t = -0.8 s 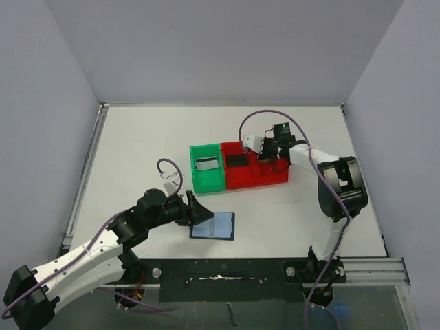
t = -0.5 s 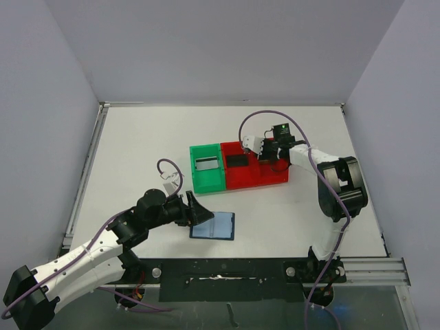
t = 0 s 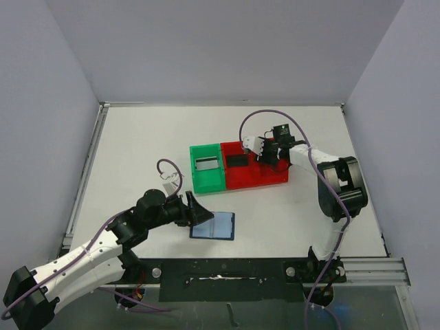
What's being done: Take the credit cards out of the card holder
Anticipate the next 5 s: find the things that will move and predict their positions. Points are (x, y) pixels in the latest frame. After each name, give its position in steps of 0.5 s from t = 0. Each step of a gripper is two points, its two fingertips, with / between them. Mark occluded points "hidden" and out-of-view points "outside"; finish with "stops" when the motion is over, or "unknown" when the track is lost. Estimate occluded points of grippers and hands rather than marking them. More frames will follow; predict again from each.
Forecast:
robot's left gripper: (203, 215)/(213, 215) (203, 215)/(213, 215) (203, 217)/(214, 216) (202, 219)/(214, 217) (199, 224)/(211, 221) (197, 229)/(207, 227) (198, 230)/(206, 228) (200, 231)/(206, 230) (196, 230)/(204, 229) (193, 231)/(202, 230) (192, 231)/(201, 230)
robot's right gripper: (265, 158)/(266, 150) (264, 159)/(267, 149) (264, 143)/(279, 131) (268, 165)/(281, 163) (236, 204)/(246, 210) (226, 216)/(234, 220) (222, 220)/(227, 223) (213, 220)/(214, 221) (216, 217)/(224, 219) (215, 221)/(225, 223) (217, 223)/(226, 224)

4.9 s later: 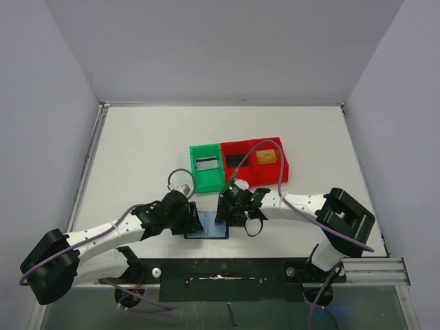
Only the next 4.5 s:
robot's left gripper: (193, 231)/(202, 230) (191, 231)/(202, 229) (188, 230)/(200, 229) (193, 232)/(200, 231) (193, 232)/(201, 231) (189, 231)/(198, 230) (196, 230)/(201, 229) (190, 221)/(205, 219) (164, 194)/(184, 189) (125, 173)/(149, 161)
robot's right gripper: (217, 222)/(227, 224) (216, 220)/(227, 221) (212, 219)/(223, 220) (213, 222)/(218, 222) (212, 221)/(212, 221) (215, 222)/(216, 222) (216, 222)/(217, 222) (224, 215)/(239, 216) (252, 170)/(278, 170) (296, 147)/(323, 152)

